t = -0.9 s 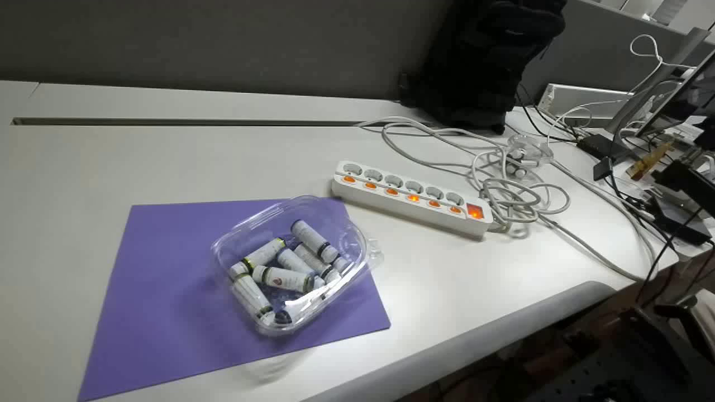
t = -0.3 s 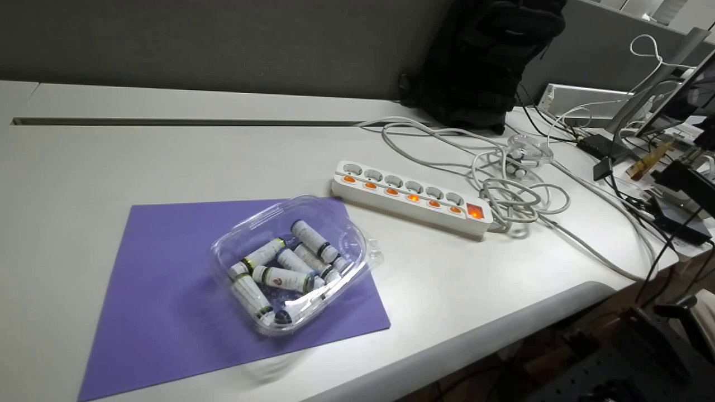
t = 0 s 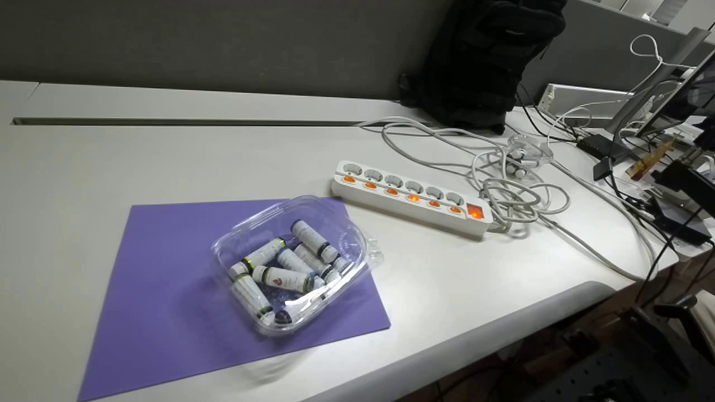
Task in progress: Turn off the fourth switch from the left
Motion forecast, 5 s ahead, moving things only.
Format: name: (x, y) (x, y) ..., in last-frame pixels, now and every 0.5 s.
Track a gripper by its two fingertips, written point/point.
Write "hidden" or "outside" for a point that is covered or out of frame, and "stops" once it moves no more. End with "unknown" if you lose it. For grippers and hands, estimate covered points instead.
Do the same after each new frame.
black robot gripper: outside (495, 33)/(570, 49) (470, 84)/(538, 97) (435, 125)/(496, 136) (427, 142)/(481, 152) (434, 176)/(464, 182) (428, 192)/(434, 194) (418, 196)/(423, 197) stops

